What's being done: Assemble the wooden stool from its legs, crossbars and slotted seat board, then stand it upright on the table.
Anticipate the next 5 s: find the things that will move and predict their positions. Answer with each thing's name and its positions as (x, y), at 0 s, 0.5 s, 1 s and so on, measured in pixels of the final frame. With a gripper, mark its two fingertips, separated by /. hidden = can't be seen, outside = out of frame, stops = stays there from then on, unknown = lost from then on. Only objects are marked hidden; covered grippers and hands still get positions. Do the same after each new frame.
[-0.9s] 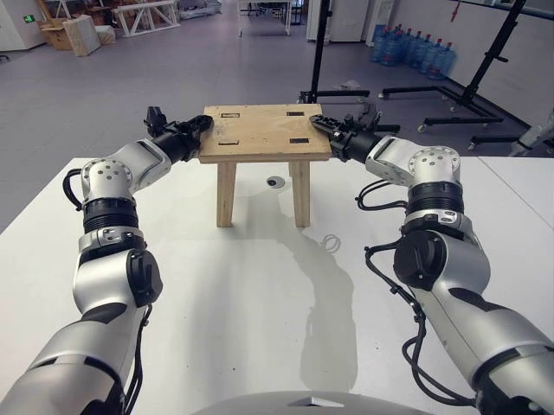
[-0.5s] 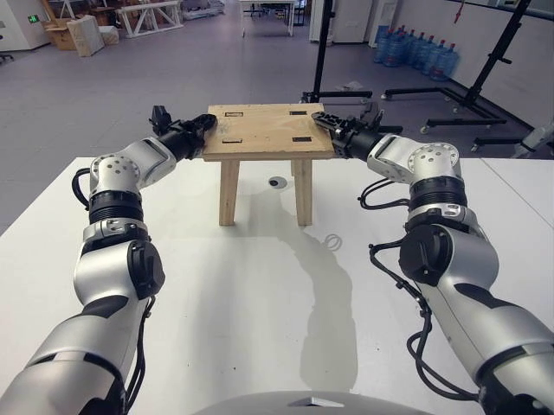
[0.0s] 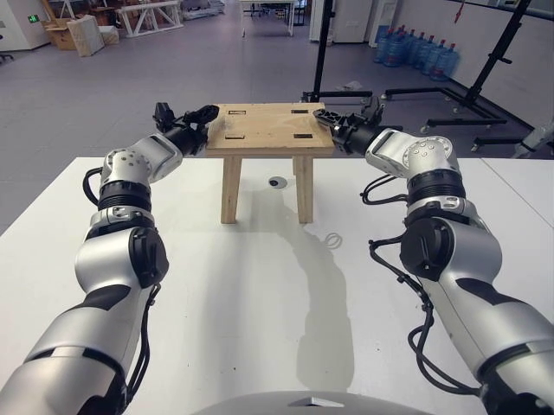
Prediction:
left gripper: (219, 108)/(219, 135) (221, 102)/(220, 138) (220, 102)/(220, 138) (217, 103)/(217, 139) (203, 110)/(203, 146) (190, 118)/(189, 154) (114, 99)/(74, 121) (159, 173)/(114, 182) (178, 192)/(134, 200) (178, 189)/(135, 198) (176, 186)/(132, 195)
right gripper: (313, 112)/(315, 131) (316, 111)/(317, 135) (317, 110)/(318, 136) (321, 110)/(321, 136) (333, 109)/(333, 135) (345, 108)/(345, 134) (409, 102)/(435, 113) (388, 162)/(418, 167) (372, 178)/(401, 182) (372, 176)/(401, 179) (369, 173)/(397, 177)

